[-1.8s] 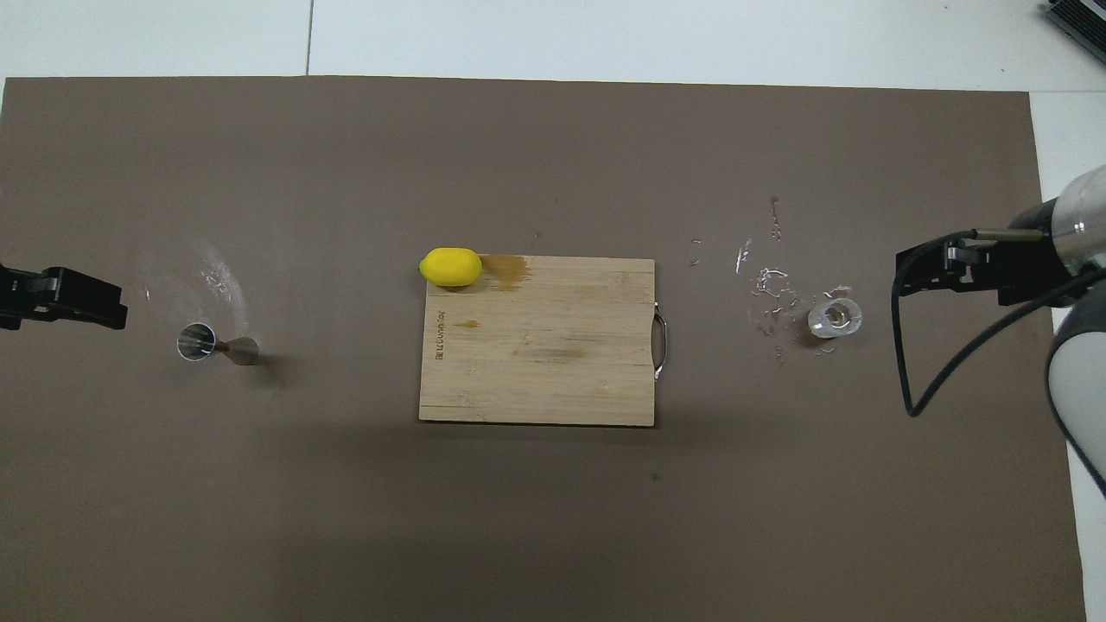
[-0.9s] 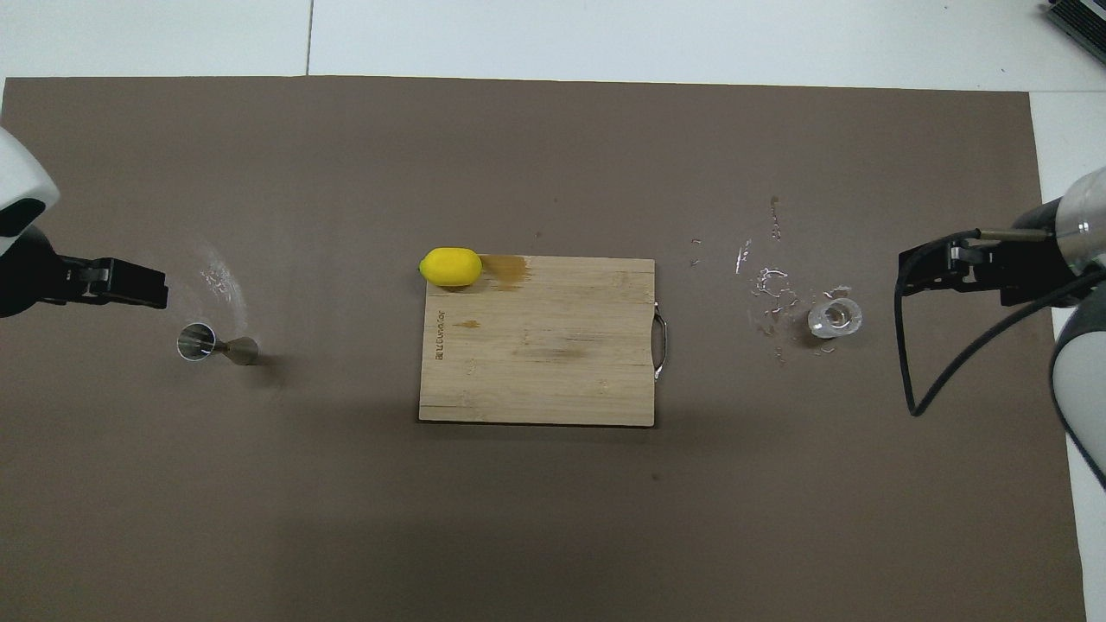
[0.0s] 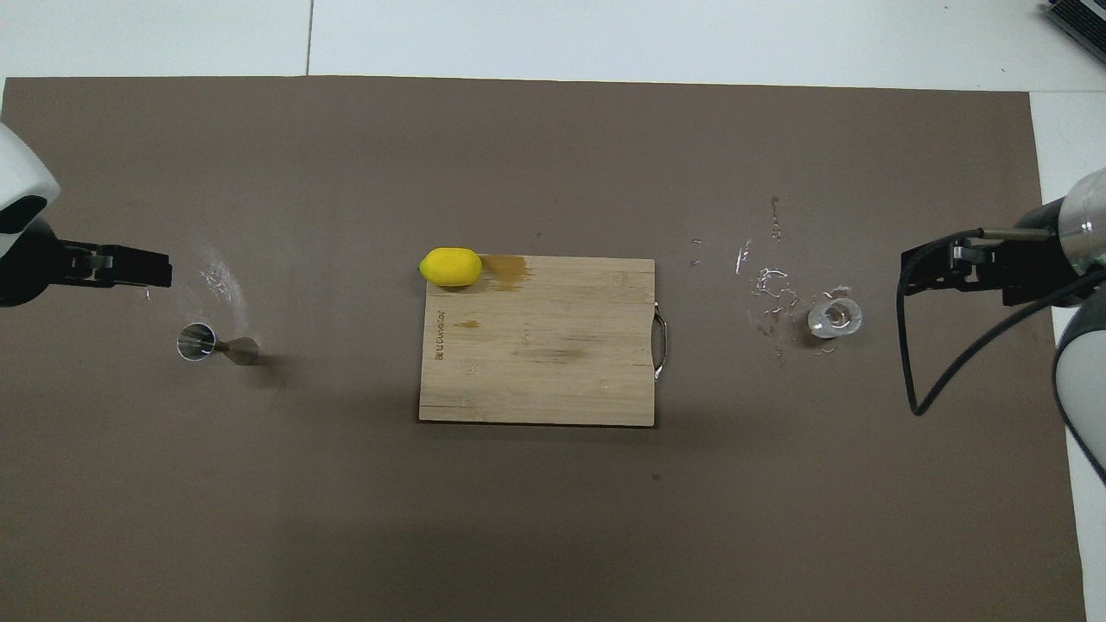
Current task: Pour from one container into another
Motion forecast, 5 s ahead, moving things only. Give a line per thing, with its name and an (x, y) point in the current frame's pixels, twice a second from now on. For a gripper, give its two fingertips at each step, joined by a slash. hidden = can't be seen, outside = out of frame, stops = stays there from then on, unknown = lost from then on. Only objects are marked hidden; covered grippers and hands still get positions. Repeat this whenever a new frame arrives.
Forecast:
robot's left gripper: (158, 274)/(64, 272) (154, 291)/(62, 290) (146, 315)/(53, 316) (79, 347)/(6, 346) (114, 357)/(73, 328) (142, 335)/(123, 288) (155, 337)/(147, 280) (175, 352)/(167, 286) (179, 370)/(174, 302) (185, 375)/(178, 310) (196, 375)/(189, 311)

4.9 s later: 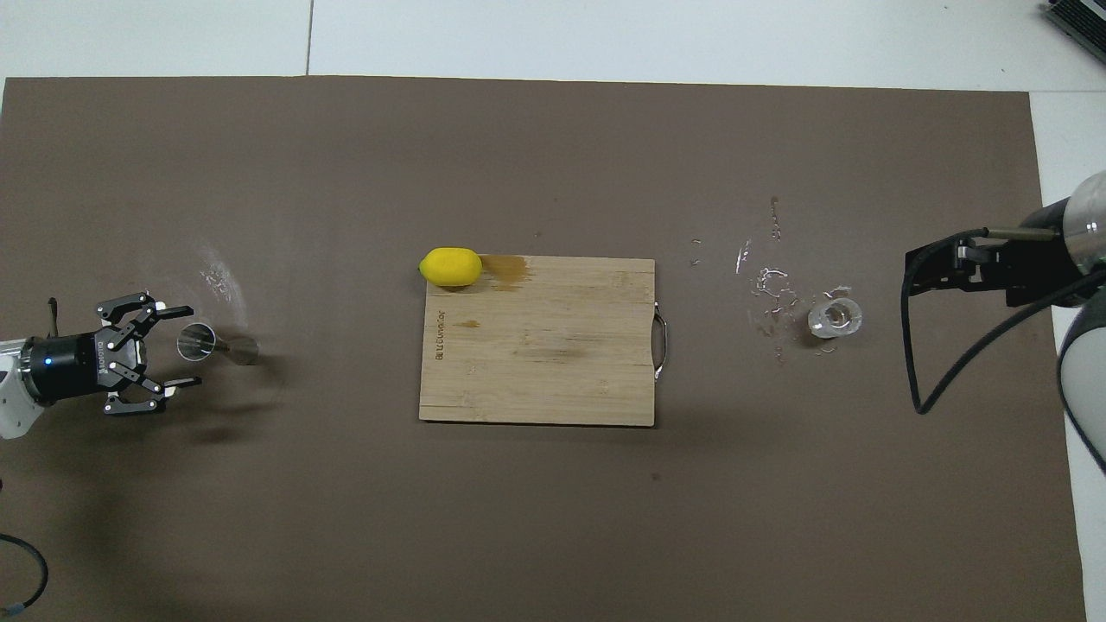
metal jigger: (216, 346) (216, 346) (216, 346) (216, 345) (214, 343) (231, 336) (288, 315) (376, 303) (468, 302) (546, 308) (589, 318)
robot's left gripper: (196, 375)/(189, 311) (204, 375)/(198, 310) (210, 372)/(204, 309) (208, 368)/(202, 313) (209, 353)/(205, 318) (221, 343)/(219, 307) (298, 325)/(299, 289) (369, 316)/(369, 279) (497, 313)/(493, 277) (569, 313)/(560, 278) (608, 326)/(595, 290)
robot's right gripper: (1012, 294)/(914, 284) (1012, 294)/(914, 284) (1012, 294)/(914, 284) (1012, 294)/(914, 284) (1012, 294)/(914, 284) (1012, 294)/(914, 284) (1012, 294)/(915, 284) (1012, 290)/(914, 273) (1007, 293)/(912, 266) (987, 316)/(906, 261) (964, 339)/(921, 263)

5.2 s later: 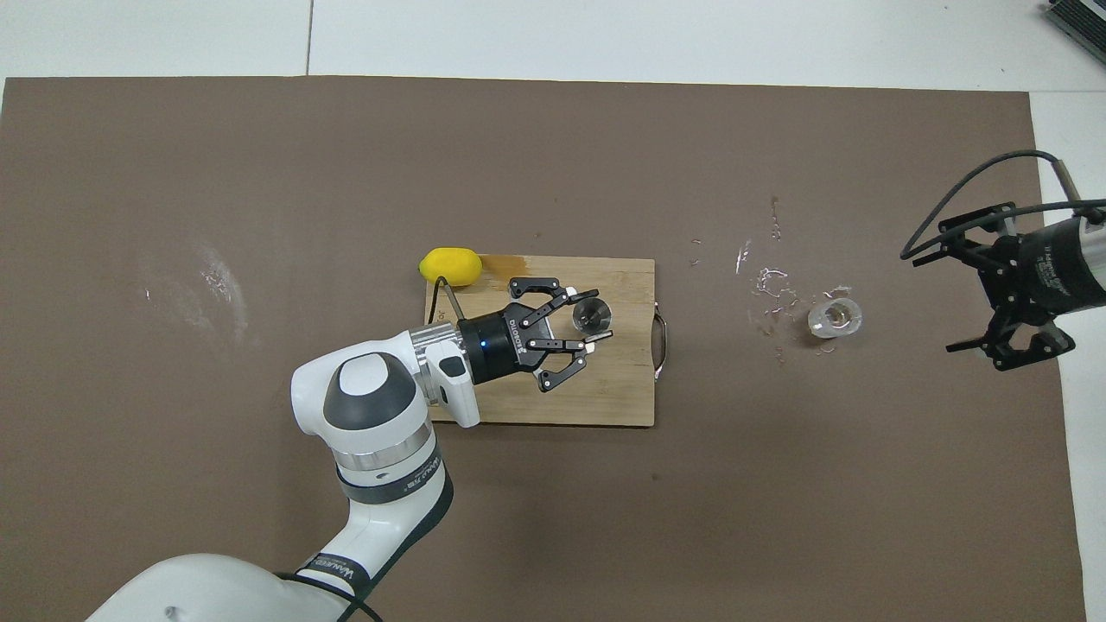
small clear glass: (835, 318) (835, 318) (835, 318) (835, 318) (835, 318) (835, 318) (835, 318) (835, 320) (821, 313) (773, 303) (712, 305)
robot's left gripper: (609, 326)/(597, 291) (622, 336)/(610, 300) (630, 347)/(618, 312) (610, 348)/(585, 285) (559, 353)/(538, 291) (532, 360)/(515, 294) (377, 354)/(373, 286) (153, 375)/(163, 298) (11, 384)/(15, 302) (20, 361)/outside (28, 341)/outside
robot's right gripper: (954, 342)/(922, 265) (935, 342)/(911, 273) (904, 350)/(878, 290) (884, 353)/(860, 297) (854, 355)/(837, 299) (849, 356)/(832, 299) (840, 351)/(826, 298) (832, 342)/(823, 307) (819, 329)/(812, 297) (768, 324)/(763, 290) (696, 329)/(688, 294)

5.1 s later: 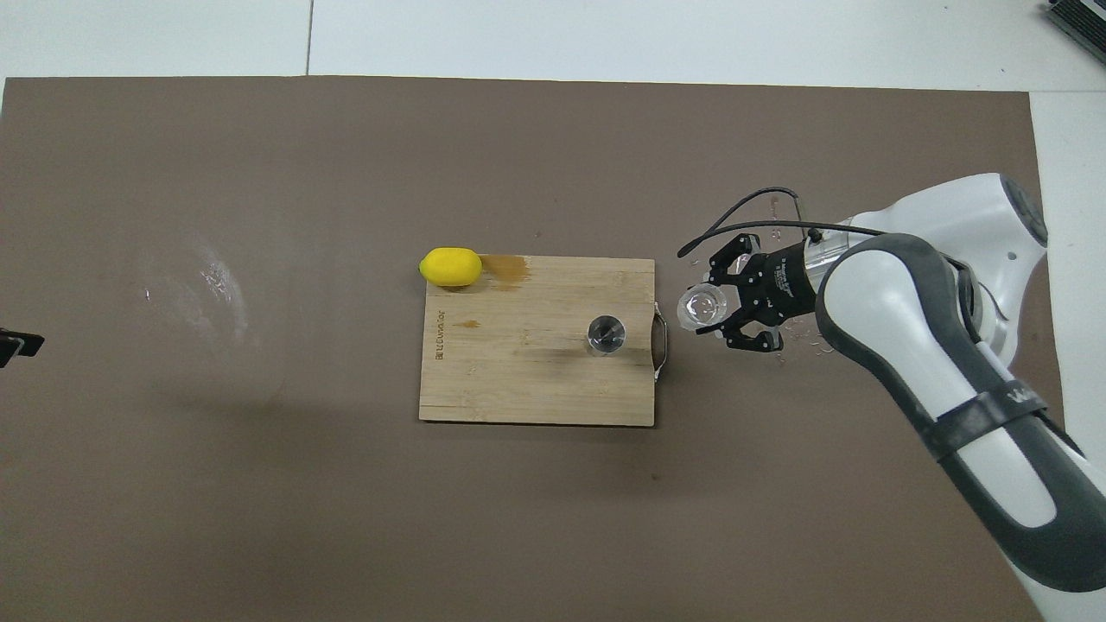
small clear glass: (702, 306) (662, 319) (652, 313) (641, 313) (633, 315) (631, 322) (633, 329) (633, 332) (634, 330) stops
robot's left gripper: (25, 336)/outside (83, 327)/(3, 304) (127, 332)/(42, 319) (121, 301)/(31, 303) stops
robot's right gripper: (688, 330)/(679, 295) (664, 338)/(651, 304) (661, 331)/(647, 297) (658, 321)/(645, 287) (650, 327)/(634, 295) (656, 327)/(637, 296) stops

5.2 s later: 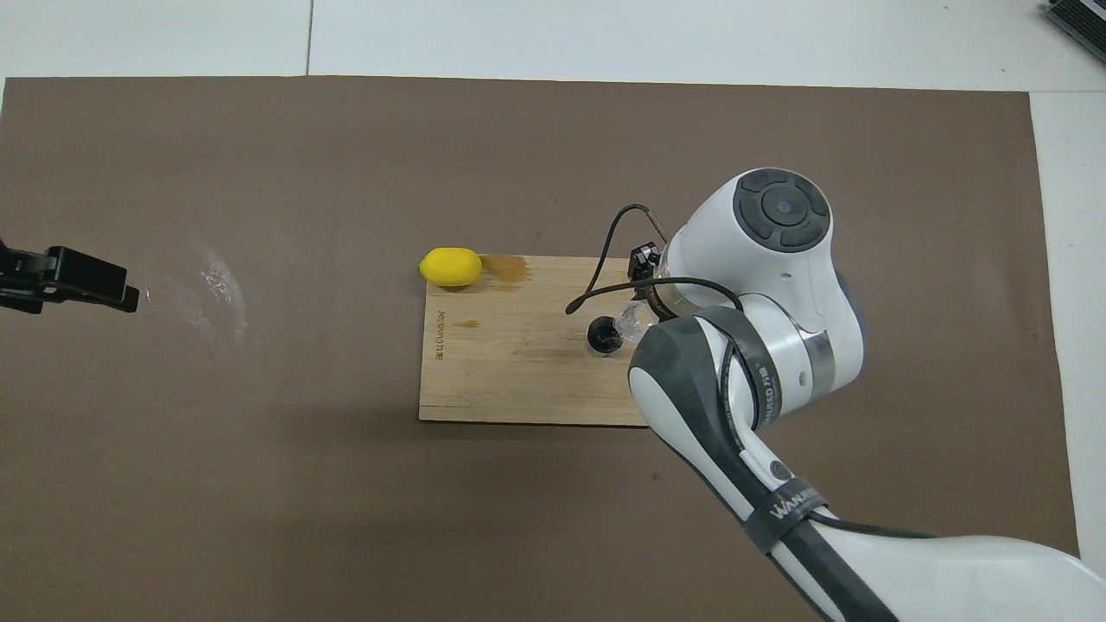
small clear glass: (636, 320) (680, 311) (724, 303) (777, 308) (810, 316) (823, 319) (831, 321) stops
robot's left gripper: (126, 299)/(36, 302) (126, 299)/(36, 302) (126, 299)/(36, 302) (130, 299)/(41, 301) (151, 302)/(61, 306) (273, 281)/(184, 313) (359, 282)/(285, 327) (266, 310)/(176, 337) (94, 326)/outside (66, 327)/outside (65, 328)/outside
robot's right gripper: (657, 334)/(640, 302) (664, 331)/(649, 299) (710, 324)/(698, 291) (778, 326)/(768, 295) (810, 332)/(801, 302) (823, 339)/(814, 308) (845, 343)/(836, 299) (878, 330)/(862, 266) (850, 336)/(805, 285) (868, 309)/(791, 287) (964, 301)/(869, 285)

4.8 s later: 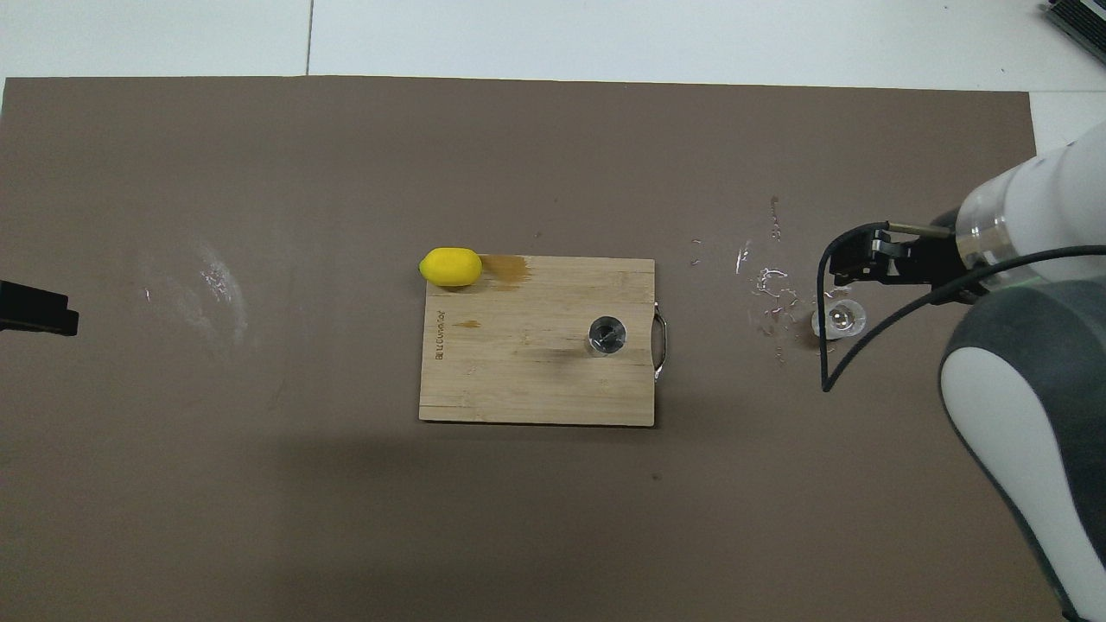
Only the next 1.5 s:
robot's left gripper: (63, 322)/outside (49, 339)/outside (68, 328)/outside (69, 327)/outside
robot's right gripper: (930, 292)/(841, 275) (990, 314)/(895, 297) (1001, 308)/(906, 292) (1001, 309)/(907, 293)

